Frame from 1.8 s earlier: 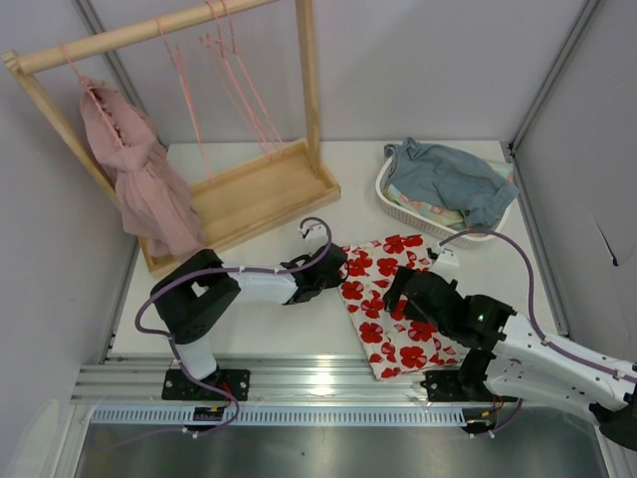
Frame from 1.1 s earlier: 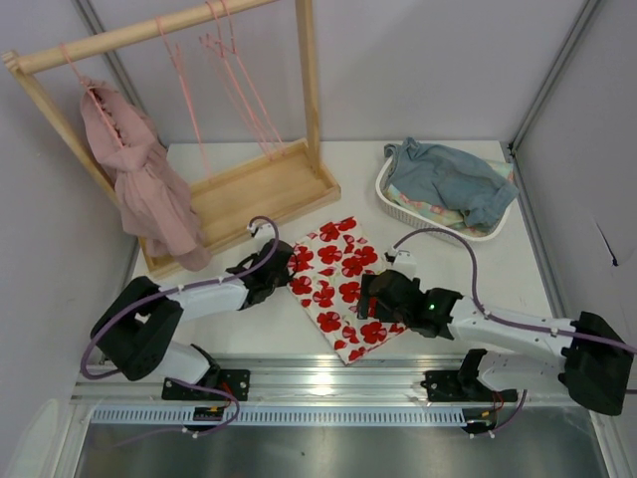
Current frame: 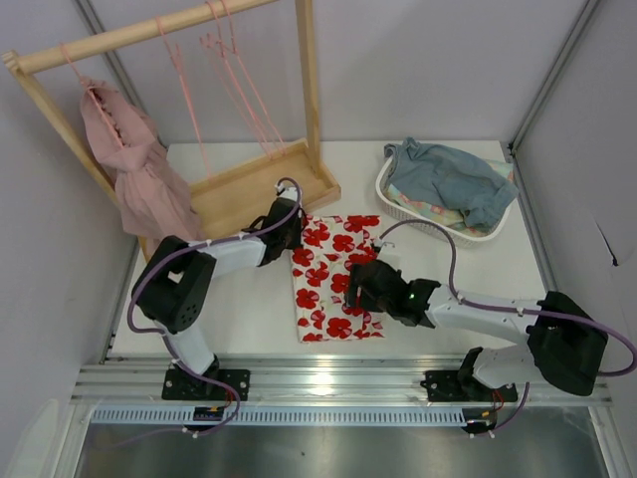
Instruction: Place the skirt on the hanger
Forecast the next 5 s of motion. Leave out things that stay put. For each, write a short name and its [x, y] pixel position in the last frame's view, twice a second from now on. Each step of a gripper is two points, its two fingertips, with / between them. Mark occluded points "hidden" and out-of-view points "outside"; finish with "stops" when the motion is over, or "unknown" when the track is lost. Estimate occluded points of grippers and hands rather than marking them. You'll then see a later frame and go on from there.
white skirt with red flowers: [337, 278] [337, 278] [337, 278] [337, 278] [342, 277] [352, 276] [363, 274] [368, 273] [368, 273] [367, 273] [355, 277]
robot's left gripper: [295, 237]/[295, 237] [271, 230]/[302, 231] [255, 251]/[287, 250] [256, 252]/[288, 251] [256, 251]/[288, 249] [257, 251]/[288, 250] [259, 254]/[290, 253] [262, 255]/[293, 255] [284, 250]/[314, 250] [309, 250]/[336, 247] [308, 255]/[328, 251]
robot's right gripper: [346, 295]/[372, 298] [358, 266]/[382, 270] [352, 266]/[367, 267] [357, 265]/[363, 265] [360, 255]/[360, 255] [376, 253]/[376, 253] [389, 240]/[389, 240] [404, 244]/[404, 244] [388, 255]/[411, 254] [394, 298]/[412, 297] [378, 309]/[387, 308]

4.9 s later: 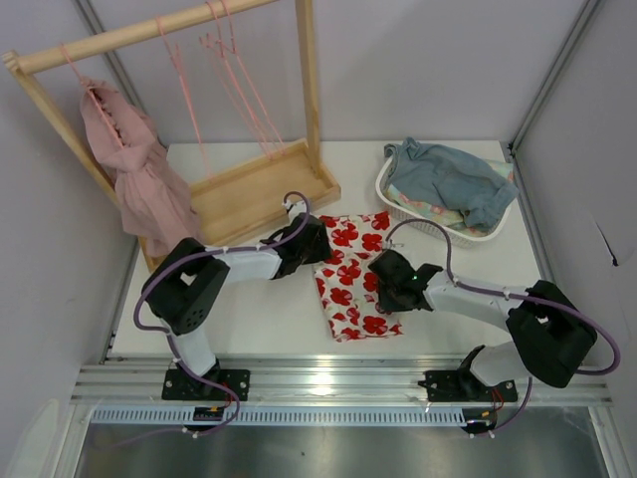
white skirt with red flowers: [356, 277] [342, 276] [335, 276] [337, 277] [341, 279] [348, 282] [356, 287] stops
robot's left gripper: [310, 253]/[330, 250] [275, 257]/[300, 253] [261, 269]/[288, 266] [259, 270]/[286, 267] [259, 272]/[286, 269] [264, 272]/[291, 271] [267, 273]/[294, 272] [273, 275]/[299, 275] [277, 276]/[304, 278] [303, 262]/[329, 266] [352, 295]/[352, 295]
robot's right gripper: [383, 306]/[393, 305] [350, 315]/[356, 315] [342, 323]/[355, 323] [350, 329]/[350, 329] [363, 327]/[363, 327] [383, 317]/[383, 317] [398, 330]/[398, 330] [409, 319]/[409, 319] [404, 322]/[404, 322] [391, 304]/[414, 306] [391, 282]/[391, 282]

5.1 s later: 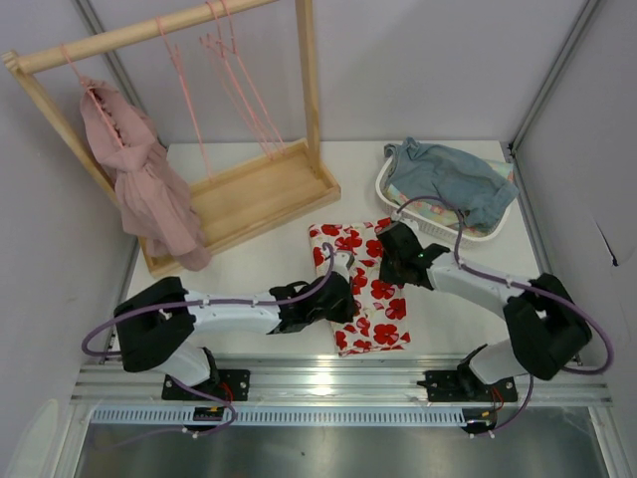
pink wire hanger: [187, 104] [187, 104] [187, 104] [187, 104] [187, 104] [187, 104] [187, 104] [187, 103] [183, 95] [174, 87] [191, 143]
robot's left gripper: [357, 308]/[357, 308] [348, 314]/[348, 314] [308, 287]/[308, 287] [319, 263]/[319, 263] [305, 200]/[331, 203] [205, 153]/[243, 148] [176, 137]/[212, 126] [183, 134]/[207, 127] [195, 136]/[195, 136] [184, 115]/[184, 115] [192, 186]/[192, 186]
robot's right gripper: [384, 277]/[384, 277] [374, 265]/[374, 265] [385, 295]/[385, 295] [383, 304]/[383, 304] [394, 207]/[415, 212] [386, 222]/[419, 226] [386, 222]/[419, 225] [391, 220]/[424, 225] [388, 220]/[421, 224] [385, 211]/[417, 216] [380, 209]/[412, 215]

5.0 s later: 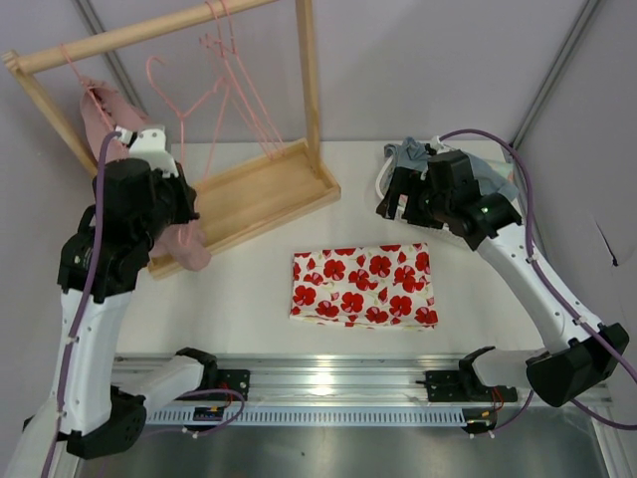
white skirt with red flowers: [363, 287] [363, 287] [363, 287] [363, 287] [363, 287] [363, 287] [367, 287] [382, 289] [382, 290] [370, 293] [360, 294]
pink wire hanger: [192, 147] [216, 230] [240, 245] [260, 264] [256, 268] [254, 270] [260, 270] [269, 272] [288, 278] stops
robot's left gripper: [193, 191]/[193, 191] [213, 260]/[213, 260] [244, 276]/[244, 276] [260, 297]/[260, 297] [256, 298]/[256, 298] [254, 298]/[254, 298] [256, 299]/[256, 299] [264, 303]/[264, 303] [282, 311]/[282, 311] [293, 313]/[293, 313] [293, 313]/[293, 313]
robot's right gripper: [379, 209]/[411, 215] [346, 239]/[377, 244] [316, 261]/[347, 262] [302, 282]/[332, 280] [288, 290]/[318, 286] [291, 292]/[316, 287] [305, 287]/[314, 286] [328, 292]/[333, 292] [327, 291]/[331, 291] [316, 291]/[319, 291] [296, 280]/[310, 282]

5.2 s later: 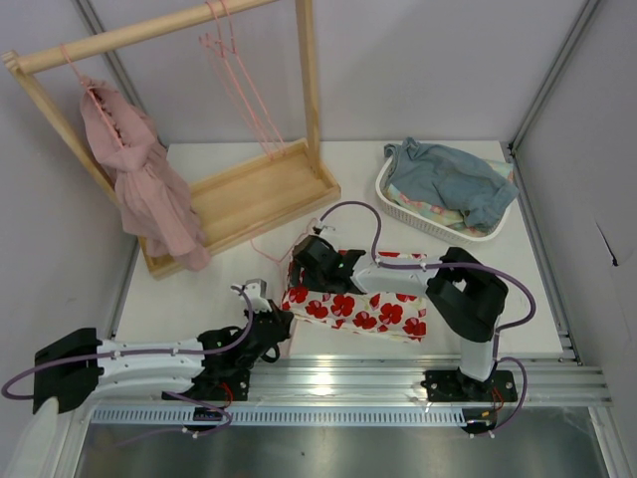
white skirt with red flowers: [357, 294] [357, 294] [357, 294] [349, 289] [335, 281] [334, 281] [335, 281] [336, 280] [336, 280] [336, 278] [348, 277]
pink wire hanger: [292, 281] [296, 281] [302, 281] [315, 277] [325, 273] [327, 269] [326, 265] [328, 261] [329, 259] [332, 259] [342, 249]
robot's left gripper: [291, 312]/[291, 312] [289, 312]/[289, 312] [298, 311]/[298, 311] [312, 309]/[312, 309] [323, 309]/[323, 309] [322, 303]/[322, 303] [318, 298]/[318, 298] [322, 292]/[322, 292] [322, 292]/[322, 292] [325, 295]/[325, 295] [330, 288]/[330, 288]
robot's right gripper: [293, 281]/[319, 284] [301, 272]/[328, 275] [365, 293]/[382, 295] [385, 306]/[401, 309] [362, 296]/[377, 300] [361, 297]/[376, 301] [361, 298]/[376, 302] [357, 284]/[372, 288] [374, 301]/[388, 305] [371, 303]/[384, 306] [361, 282]/[382, 288]

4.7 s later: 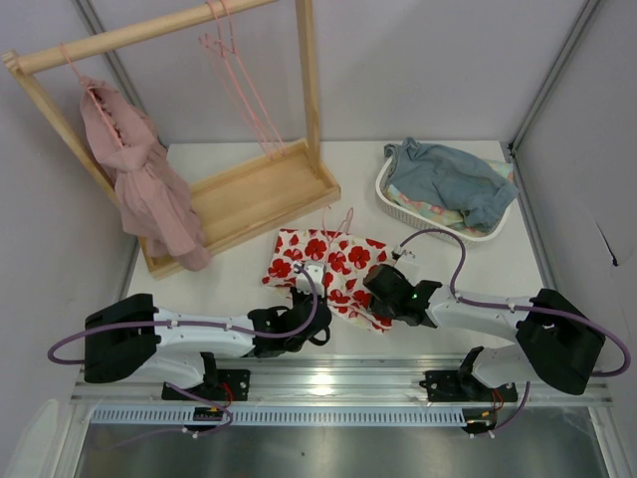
white skirt with red flowers: [335, 278] [354, 267] [352, 252] [312, 252] [267, 251] [242, 230] [224, 197] [214, 156] [199, 137] stops
pink wire hanger: [332, 259] [347, 237] [341, 213] [293, 212] [240, 214] [208, 189] [196, 142] [186, 104] [170, 84] [169, 89] [167, 101]
robot's left gripper: [325, 295]/[325, 295] [336, 274]/[336, 274] [327, 250]/[327, 250] [279, 266]/[279, 266] [230, 275]/[230, 275] [224, 244]/[224, 244] [209, 190]/[209, 190] [201, 144]/[201, 144] [179, 122]/[179, 122] [184, 137]/[184, 137] [182, 146]/[186, 145]
robot's right gripper: [371, 303]/[384, 306] [360, 252]/[386, 261] [388, 226]/[417, 237] [388, 218]/[418, 229] [380, 226]/[409, 239] [382, 227]/[410, 239] [386, 231]/[414, 244] [386, 231]/[414, 242] [383, 220]/[413, 232] [385, 215]/[416, 221] [391, 203]/[425, 208]

